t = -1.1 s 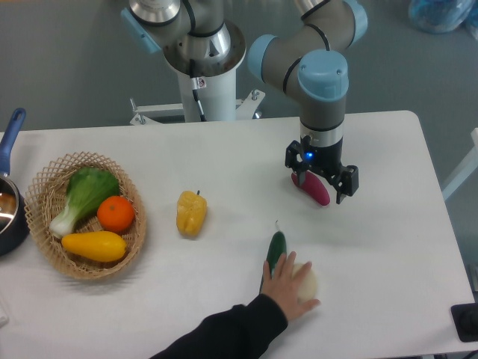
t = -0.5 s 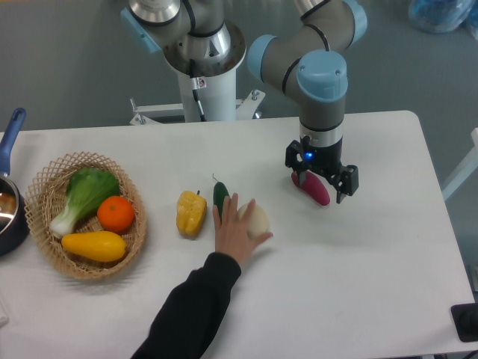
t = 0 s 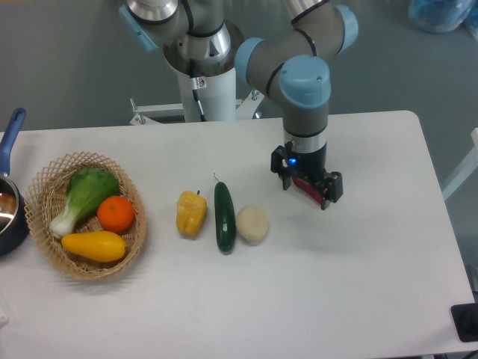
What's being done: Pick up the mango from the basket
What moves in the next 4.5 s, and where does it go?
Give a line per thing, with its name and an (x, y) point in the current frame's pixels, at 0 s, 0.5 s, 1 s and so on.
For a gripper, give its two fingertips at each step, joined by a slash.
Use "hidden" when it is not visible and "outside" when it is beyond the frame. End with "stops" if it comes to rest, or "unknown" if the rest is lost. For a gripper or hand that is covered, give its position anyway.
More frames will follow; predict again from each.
yellow mango: (94, 246) (94, 246) (94, 246) (94, 246) (94, 246) (93, 249) (88, 254) (107, 248) (197, 232) (273, 220)
gripper: (325, 206)/(290, 188) (285, 218)/(248, 203) (202, 245)/(170, 224) (144, 258)/(126, 228) (120, 254)/(107, 223) (110, 262)/(99, 230) (106, 256)/(104, 250) (102, 251)/(99, 246) (210, 235)/(203, 231) (305, 208)/(298, 205)

